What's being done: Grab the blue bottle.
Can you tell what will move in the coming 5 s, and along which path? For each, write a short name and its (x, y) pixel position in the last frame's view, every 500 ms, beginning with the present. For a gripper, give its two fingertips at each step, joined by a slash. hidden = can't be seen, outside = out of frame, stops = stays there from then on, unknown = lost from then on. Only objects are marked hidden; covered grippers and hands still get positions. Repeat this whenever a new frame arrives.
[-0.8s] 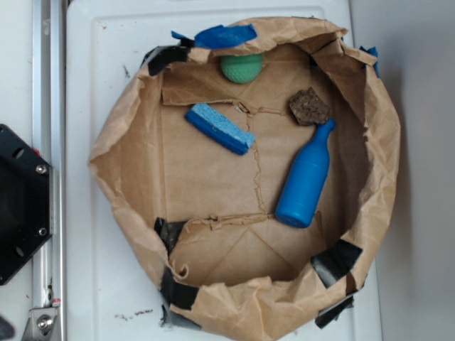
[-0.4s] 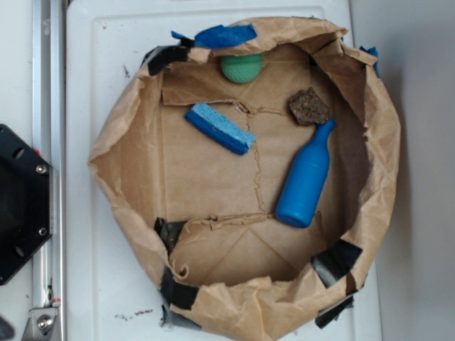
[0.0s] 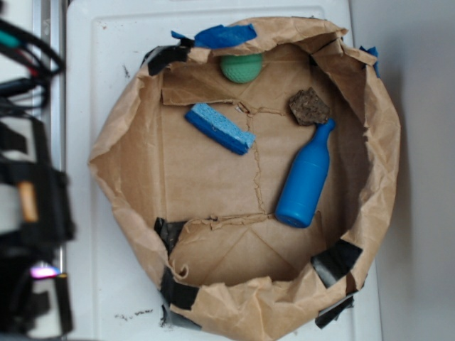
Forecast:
black robot gripper: outside (132, 231)/(139, 298) (184, 236)/(191, 303) (212, 217)/(222, 284) (213, 209)/(224, 276) (295, 189)/(315, 253) (291, 162)/(325, 218) (227, 153)/(269, 198) (260, 158)/(305, 194) (281, 169)/(328, 201) (281, 170)/(329, 201)

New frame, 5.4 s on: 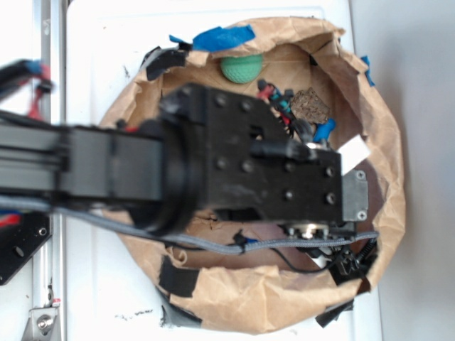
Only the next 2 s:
black robot gripper: (282, 170)/(330, 200) (285, 173)/(331, 197) (291, 173)/(328, 192) (288, 173)/(315, 197) (289, 156)/(306, 193)

